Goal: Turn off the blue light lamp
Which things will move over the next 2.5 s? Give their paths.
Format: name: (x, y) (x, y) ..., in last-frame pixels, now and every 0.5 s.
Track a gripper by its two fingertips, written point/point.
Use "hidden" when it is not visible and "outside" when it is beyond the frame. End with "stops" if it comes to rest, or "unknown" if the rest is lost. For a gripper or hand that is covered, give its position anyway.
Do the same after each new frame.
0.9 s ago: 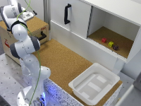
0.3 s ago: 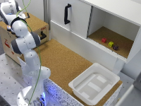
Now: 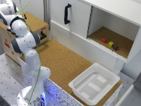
gripper: (16, 22)/(7, 24) (15, 23)/(7, 25) (13, 23)/(10, 24) (13, 25)/(13, 25) (13, 25)/(13, 25) (13, 21)/(13, 21)

